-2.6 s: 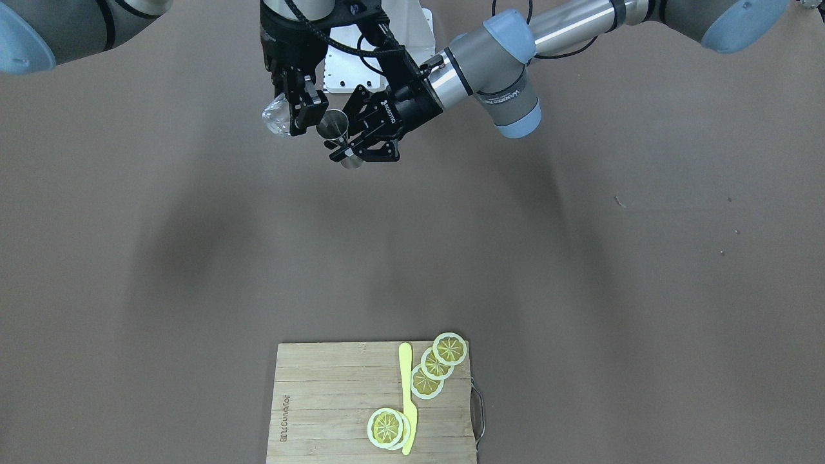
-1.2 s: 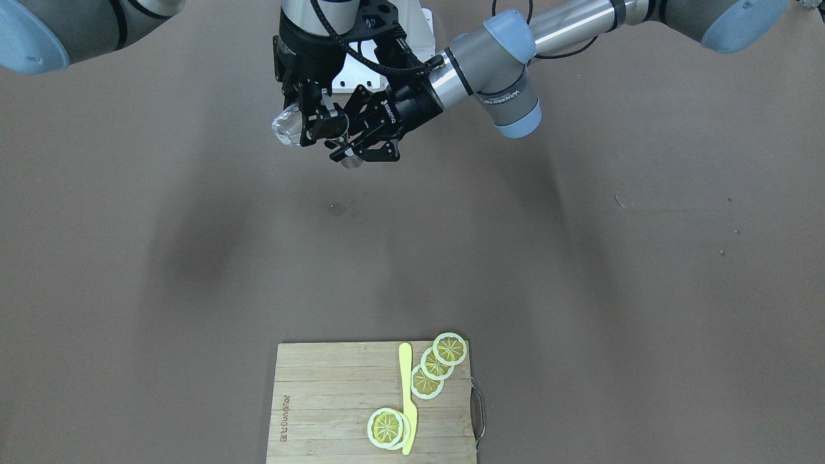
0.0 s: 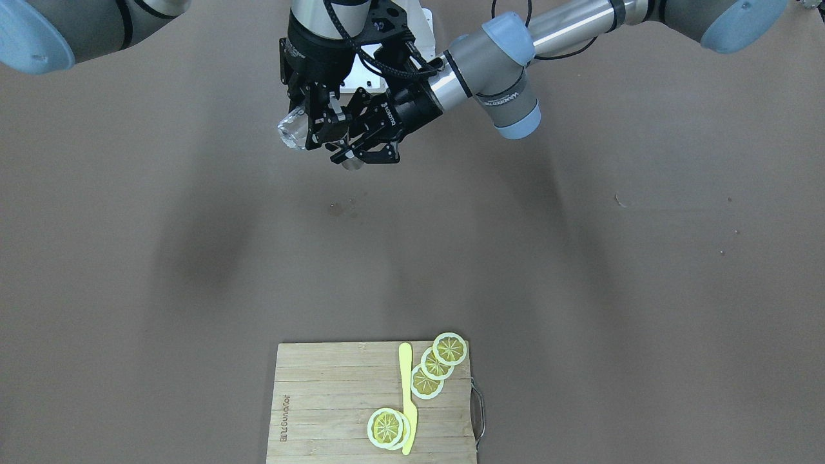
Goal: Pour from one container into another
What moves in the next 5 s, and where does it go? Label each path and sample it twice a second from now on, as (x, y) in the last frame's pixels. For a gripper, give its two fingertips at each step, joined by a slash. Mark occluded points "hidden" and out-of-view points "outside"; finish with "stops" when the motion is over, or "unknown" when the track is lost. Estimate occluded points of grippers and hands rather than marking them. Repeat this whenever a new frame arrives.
clear glass cup: (304, 128) (304, 126) (306, 120) (307, 113) (295, 108) (262, 109) (230, 110) (190, 125) (149, 143) (108, 160) (81, 180)
steel jigger: (340, 140) (340, 142) (341, 142) (341, 142) (343, 145) (348, 151) (353, 158) (395, 180) (441, 203) (488, 226) (512, 211)
robot's left gripper: (333, 161)/(329, 151) (333, 163)/(329, 153) (332, 161)/(328, 151) (332, 161)/(328, 150) (334, 162)/(330, 152) (337, 164)/(333, 154) (345, 177)/(340, 166) (381, 206)/(374, 196) (438, 242)/(429, 233) (485, 256)/(473, 249) (512, 229)/(499, 225)
robot's right gripper: (298, 124)/(313, 149) (298, 122)/(313, 148) (302, 116)/(317, 142) (307, 105)/(322, 131) (294, 99)/(308, 125) (273, 103)/(285, 129) (235, 110)/(244, 137) (185, 120)/(188, 149) (160, 129)/(157, 159) (135, 155)/(128, 189) (103, 178)/(94, 214)

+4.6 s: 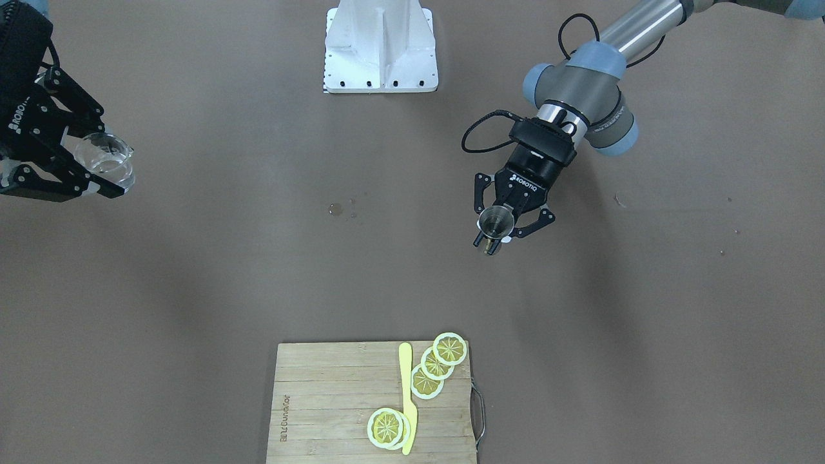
clear glass cup: (103, 162) (78, 183) (52, 203) (27, 223) (20, 230) (15, 236) (9, 243) (4, 249) (1, 249) (1, 244) (12, 224)
steel jigger: (494, 229) (515, 209) (537, 188) (558, 167) (574, 173) (589, 179) (596, 182) (594, 180) (592, 179) stops
robot's left gripper: (490, 255)/(478, 248) (516, 223)/(503, 219) (533, 191)/(522, 188) (555, 190)/(544, 188) (574, 195)/(562, 193) (588, 198)/(577, 197) (598, 205)/(587, 204) (597, 202)/(586, 201) (592, 198)/(581, 198) stops
robot's right gripper: (131, 159)/(124, 193) (99, 181)/(89, 217) (70, 211)/(60, 246) (53, 215)/(45, 247) (39, 215)/(32, 245) (31, 222)/(24, 251) (26, 227)/(19, 256) (19, 232)/(11, 261) (5, 234)/outside (7, 231)/outside (30, 215)/(11, 244)

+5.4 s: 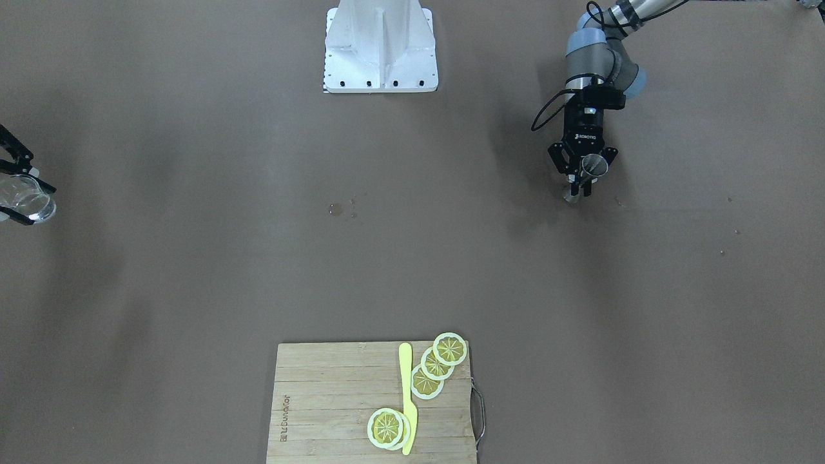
clear glass cup: (26, 200) (39, 207) (53, 215) (66, 223) (76, 235) (88, 245) (100, 254) (111, 256) (122, 258) (132, 259) (133, 259)
robot's left gripper: (585, 196)/(575, 195) (589, 196)/(572, 195) (592, 195)/(569, 193) (602, 189)/(560, 185) (609, 169)/(566, 164) (607, 150)/(564, 142) (615, 125)/(570, 114) (619, 128)/(569, 113) (635, 169)/(577, 156) (691, 191)/(630, 177) (746, 190)/(684, 179)
robot's right gripper: (54, 193)/(34, 221) (83, 195)/(61, 220) (91, 209)/(70, 233) (95, 220)/(74, 244) (103, 233)/(83, 257) (112, 241)/(93, 263) (124, 252)/(105, 274) (137, 255)/(119, 277) (149, 257)/(131, 278) stops

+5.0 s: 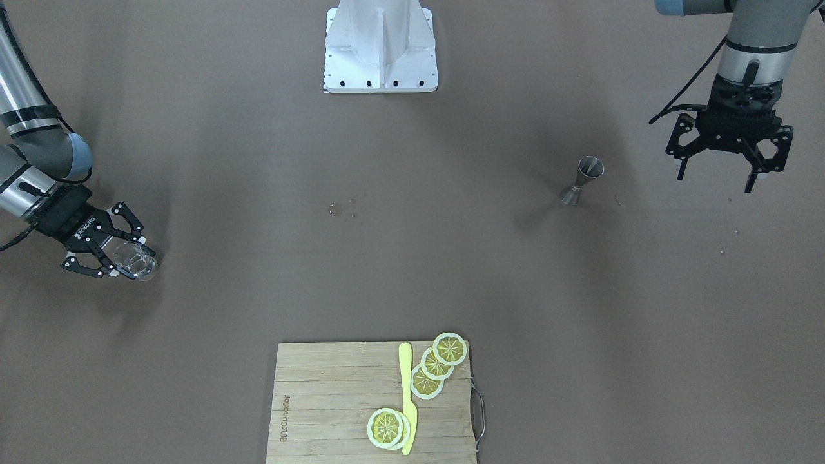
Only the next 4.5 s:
robot's left gripper: (744, 190)/(682, 179) (773, 176)/(713, 164) (821, 178)/(762, 161) outside/(775, 161) outside/(793, 161) outside outside outside outside outside
robot's right gripper: (152, 256)/(134, 277) (153, 256)/(135, 277) (154, 255)/(134, 278) (156, 249)/(128, 281) (158, 240)/(125, 279) (113, 237)/(73, 281) outside outside outside outside

